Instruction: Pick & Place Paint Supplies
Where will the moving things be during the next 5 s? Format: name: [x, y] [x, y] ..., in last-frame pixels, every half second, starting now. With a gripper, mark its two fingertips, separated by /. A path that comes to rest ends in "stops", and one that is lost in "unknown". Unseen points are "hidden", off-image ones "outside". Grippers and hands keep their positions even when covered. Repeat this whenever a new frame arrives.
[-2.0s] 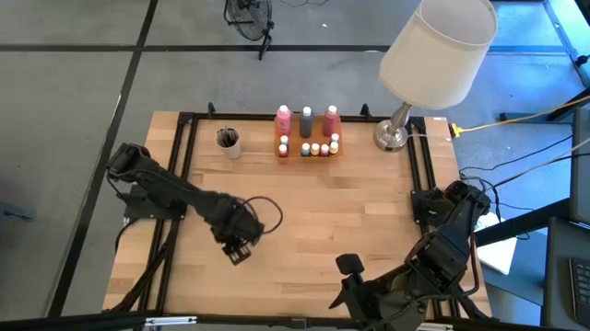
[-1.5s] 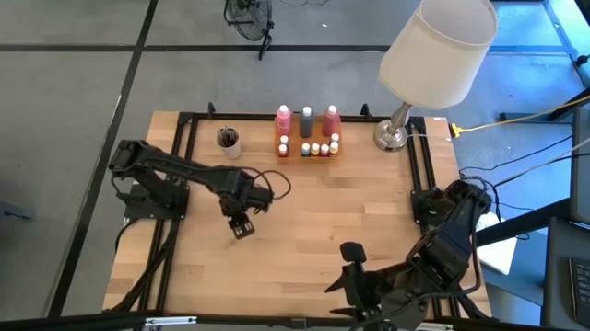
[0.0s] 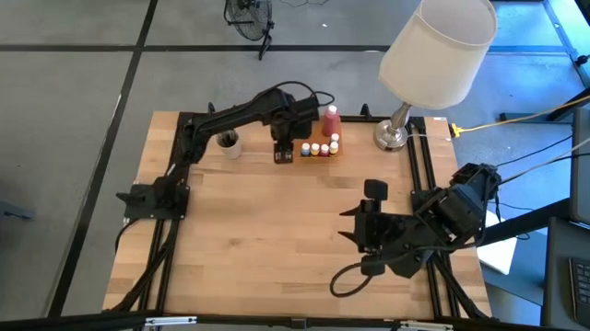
robot's left gripper: [284, 141]/[285, 149] [291, 138]/[290, 146] [294, 135]/[293, 143] [293, 139]/[292, 147] [295, 145]/[294, 152] stops
robot's right gripper: [339, 232]/[340, 215] [344, 226]/[346, 210] [345, 221]/[346, 209] [344, 219]/[345, 208] stops

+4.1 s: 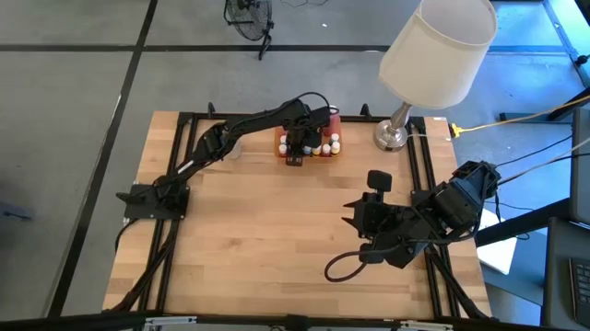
robot's left gripper: [296, 150]/[295, 158] [295, 147]/[294, 158] [295, 144]/[294, 154] [289, 139]/[289, 150] [267, 139]/[267, 142] [210, 133]/[210, 133] [202, 154]/[202, 154] [203, 159]/[203, 160] [220, 179]/[220, 179] [227, 179]/[227, 179] [231, 180]/[231, 180]
robot's right gripper: [343, 217]/[344, 206] [343, 217]/[344, 206] [342, 215]/[344, 204] [341, 213]/[343, 202] [344, 193]/[344, 191] [416, 144]/[416, 144] [421, 151]/[421, 151] [410, 163]/[410, 163] [390, 182]/[390, 182] [387, 206]/[387, 206] [382, 212]/[382, 212]

